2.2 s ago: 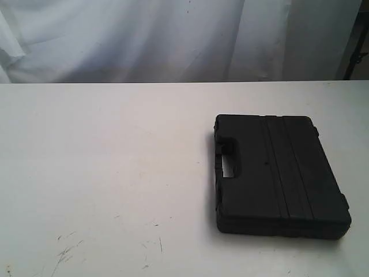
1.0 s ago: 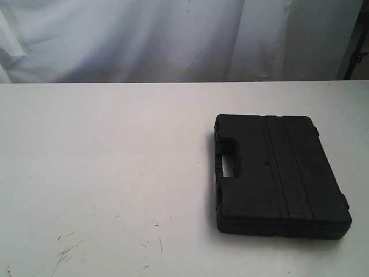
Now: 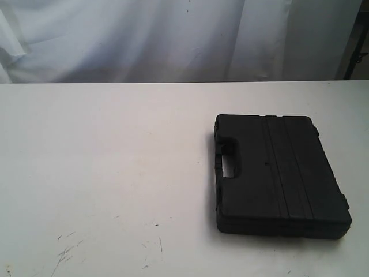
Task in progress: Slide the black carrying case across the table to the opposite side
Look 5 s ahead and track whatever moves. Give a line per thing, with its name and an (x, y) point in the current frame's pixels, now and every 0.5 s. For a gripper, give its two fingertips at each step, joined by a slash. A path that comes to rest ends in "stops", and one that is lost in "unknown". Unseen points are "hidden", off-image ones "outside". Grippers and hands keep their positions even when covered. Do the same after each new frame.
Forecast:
black carrying case: (277, 175) (277, 175) (277, 175) (277, 175) (277, 175) (277, 175) (277, 175) (277, 175) (261, 175) (234, 175) (206, 175)
robot's right gripper: outside outside (332, 139)/(332, 139) (265, 144)/(265, 144) (236, 150)/(236, 150) (211, 151)/(226, 152) (212, 162)/(227, 163) (209, 166)/(222, 167) (209, 171)/(216, 171) (172, 169)/(180, 170) (145, 169)/(153, 170)

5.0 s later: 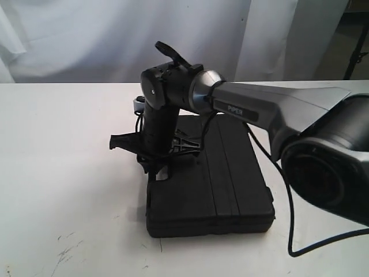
black carrying case: (206, 175) (191, 173) (177, 172) stops
robot's right gripper: (145, 169)/(153, 170) (125, 164)/(133, 166) (120, 162)/(128, 164) (119, 163)/(127, 165) (119, 164)/(129, 166) (128, 136)/(146, 139) (136, 56)/(136, 56) (165, 40)/(165, 40) (223, 83)/(223, 83) (254, 79)/(254, 79) (313, 73)/(313, 73)

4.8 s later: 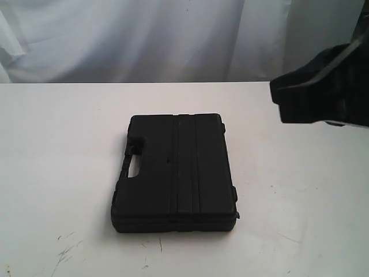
robot's right gripper: (277, 86)/(277, 86) outside outside outside outside outside stops

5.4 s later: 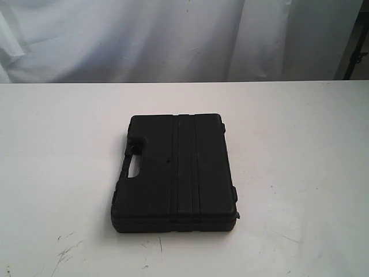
black carrying case: (176, 173) (176, 173) (176, 173) (176, 173) (176, 173) (175, 173) (173, 174) (169, 176) (147, 177) (125, 176) (105, 176)
robot's left gripper: outside outside (10, 119)/(10, 119) (75, 135)/(75, 135) (109, 139)/(126, 137) (113, 161)/(135, 160) (117, 172)/(138, 171) (125, 169)/(132, 169) (108, 173)/(115, 173) (72, 173)/(79, 173) (48, 171)/(55, 172)

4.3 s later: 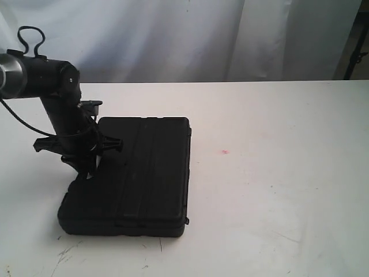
black carrying case: (133, 177) (113, 176) (93, 176) (81, 175) stops
robot's left gripper: (88, 174)/(95, 174) (52, 172)/(60, 172) (43, 170)/(50, 171) (35, 172)/(42, 172) (23, 164)/(52, 165) (29, 105)/(29, 105) outside outside outside outside outside

